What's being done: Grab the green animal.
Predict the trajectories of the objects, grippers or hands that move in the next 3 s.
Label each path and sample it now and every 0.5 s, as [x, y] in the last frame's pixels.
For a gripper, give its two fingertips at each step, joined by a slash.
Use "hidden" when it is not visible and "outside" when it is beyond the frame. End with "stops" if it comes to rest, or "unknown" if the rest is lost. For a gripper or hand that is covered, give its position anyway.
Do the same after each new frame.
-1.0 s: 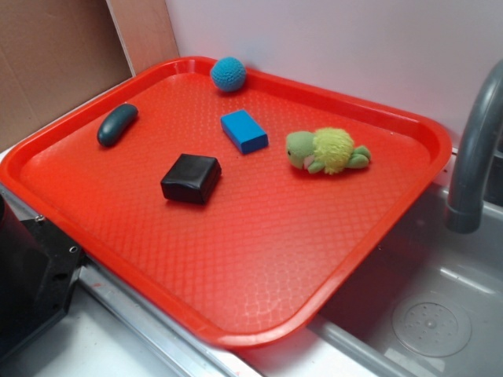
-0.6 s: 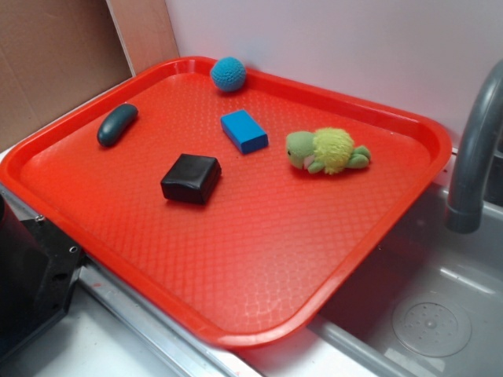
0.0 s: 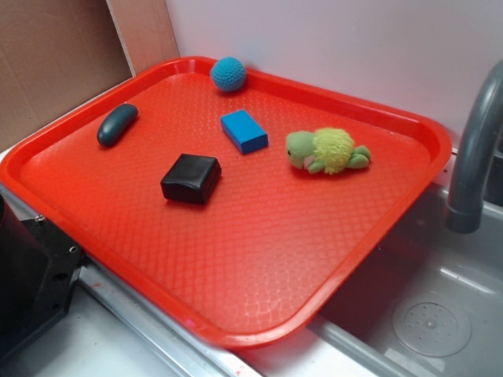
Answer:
green plush turtle: [326, 152] [326, 152] [326, 152] [326, 152] [340, 150] [314, 119] [241, 58]
robot's right gripper: outside [149, 7]/[193, 30] [232, 56]/[274, 86] [271, 113]/[306, 149] [308, 146]/[334, 182] [309, 149]/[330, 176] [217, 66]/[249, 83]

